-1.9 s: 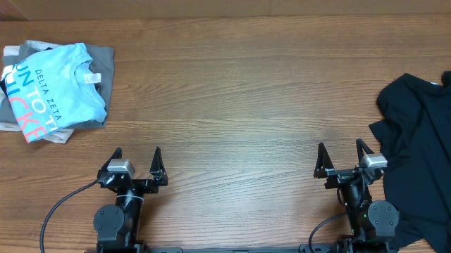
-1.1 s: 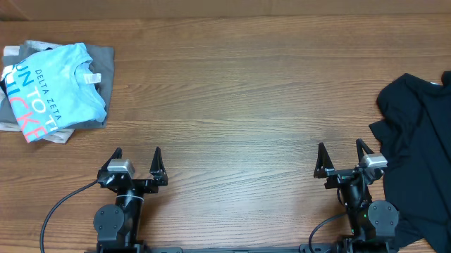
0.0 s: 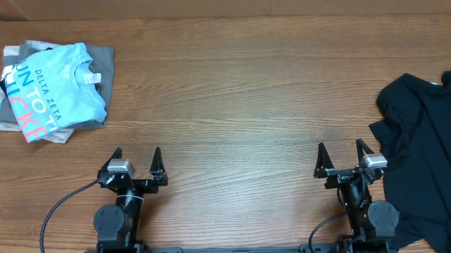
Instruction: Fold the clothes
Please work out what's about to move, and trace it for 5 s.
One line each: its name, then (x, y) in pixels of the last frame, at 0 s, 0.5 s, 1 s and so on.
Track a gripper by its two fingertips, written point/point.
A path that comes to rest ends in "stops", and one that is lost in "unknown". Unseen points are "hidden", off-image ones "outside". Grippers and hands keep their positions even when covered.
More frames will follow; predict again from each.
black t-shirt: (424, 156) (424, 156) (424, 156) (424, 156) (424, 156) (424, 156) (424, 156) (423, 156) (398, 145) (335, 130) (280, 126)
robot's right gripper: (320, 144)/(356, 140) (311, 150)/(347, 133) (327, 148)/(373, 127) (370, 59)/(418, 62) (361, 98)/(398, 103) (373, 108)/(409, 111) (369, 115)/(397, 117) (381, 112)/(382, 112) (325, 85)/(325, 85) (223, 79)/(223, 79) (165, 128)/(168, 127)

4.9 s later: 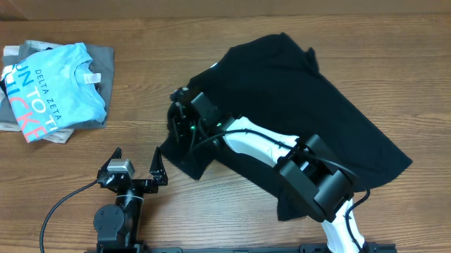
black t-shirt: (281, 126) (274, 125) (274, 125) (274, 125) (274, 125) (274, 125) (274, 125) (273, 124) (282, 119) (292, 117) (294, 117)
robot's left gripper: (120, 150)/(156, 147) (120, 150)/(156, 147) (120, 150)/(156, 147) (117, 151)/(153, 147) (115, 152)/(151, 147) (114, 151)/(151, 147) (112, 152)/(149, 147) (112, 152)/(149, 147) (112, 152)/(149, 147) (123, 146)/(160, 148) (160, 149)/(189, 164)
robot's right gripper: (173, 125)/(173, 125) (182, 91)/(215, 85) (316, 73)/(347, 90) (349, 86)/(374, 112) (380, 126)/(401, 152) (407, 140)/(424, 170) (388, 140)/(406, 168) (399, 152)/(399, 153) (417, 114)/(417, 114) (439, 60)/outside (426, 46)/(435, 79)

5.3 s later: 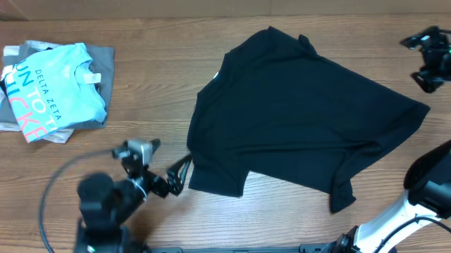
black t-shirt: (294, 117) (294, 117) (294, 117) (293, 117) (286, 116) (280, 116) (260, 120) (223, 131) stops
robot's left gripper: (159, 141)/(189, 154) (174, 118)/(202, 127) (189, 149)/(221, 155) (179, 165)/(210, 160) (190, 156)/(211, 153) (199, 146)/(199, 146) (142, 144)/(142, 144) (107, 159)/(113, 154) (104, 140)/(129, 122) (147, 114)/(148, 114) (166, 111)/(166, 111)
robot's right gripper: (399, 43)/(412, 73) (367, 46)/(389, 70) (367, 47)/(390, 71) (366, 50)/(389, 74) (366, 50)/(389, 74) (365, 52)/(388, 77) (357, 55)/(380, 78) (322, 62)/(348, 80) (315, 64)/(342, 81) (307, 101)/(307, 101) (285, 135)/(285, 135)

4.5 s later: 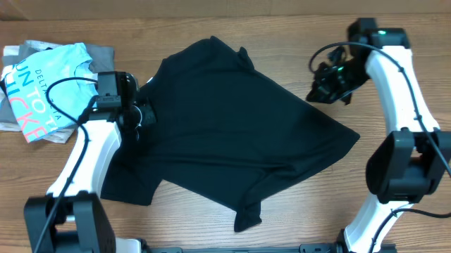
black t-shirt: (223, 131) (223, 131) (223, 131) (223, 131) (223, 131) (223, 131) (225, 131) (232, 130) (241, 128) stops
robot's left gripper: (147, 114)/(148, 114) (166, 111)/(166, 111) (174, 124)/(174, 124) (174, 125)/(174, 125) (173, 127)/(173, 127) (173, 127)/(174, 126) (175, 128)/(175, 128) (198, 136)/(198, 136) (218, 137)/(218, 137) (206, 99)/(206, 99) (198, 109)/(198, 109)
robot's right gripper: (307, 101)/(307, 101) (285, 135)/(285, 135) (286, 135)/(287, 135) (287, 137)/(287, 137) (291, 140)/(291, 140) (297, 133)/(297, 133) (305, 120)/(305, 120) (304, 93)/(304, 93) (317, 60)/(317, 60) (307, 115)/(307, 115) (313, 144)/(313, 144)

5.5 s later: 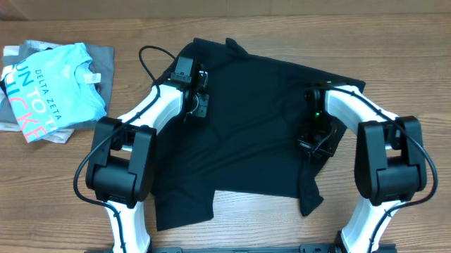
black t-shirt: (243, 128) (239, 131) (228, 128) (201, 130) (201, 130) (201, 130) (201, 130) (201, 130) (201, 127) stops
robot's left gripper: (197, 109)/(197, 109) (178, 109)/(180, 109) (164, 112)/(164, 112) (134, 116)/(134, 116) (139, 92)/(155, 88) (154, 74)/(154, 74) (148, 76)/(148, 76) (140, 74)/(140, 74) (142, 68)/(142, 68) (134, 63)/(149, 59) (132, 57)/(163, 51)
robot's right gripper: (311, 163)/(311, 163) (329, 165)/(329, 165) (331, 140)/(333, 142) (335, 121)/(337, 122) (317, 93)/(334, 102) (298, 95)/(310, 100) (291, 110)/(303, 114) (288, 119)/(300, 124) (288, 119)/(300, 123) (287, 117)/(296, 121) (289, 103)/(289, 103)

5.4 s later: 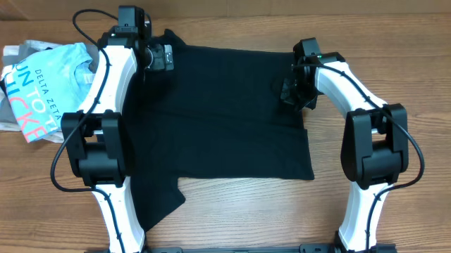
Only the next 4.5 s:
black t-shirt: (199, 123) (206, 122) (218, 121) (224, 121) stops
robot's left gripper: (138, 69)/(169, 63) (145, 77)/(174, 70) (149, 78)/(179, 72) (160, 78)/(189, 74) (133, 58)/(170, 55) (100, 104)/(142, 93) (90, 138)/(133, 120) (128, 209)/(162, 190) (143, 214)/(174, 194) (132, 222)/(163, 202)
robot's right gripper: (287, 106)/(287, 106) (290, 104)/(290, 104) (319, 99)/(319, 99) (329, 92)/(335, 94) (351, 55)/(383, 74) (359, 66)/(397, 89) (343, 116)/(377, 137) (335, 125)/(368, 145) stops

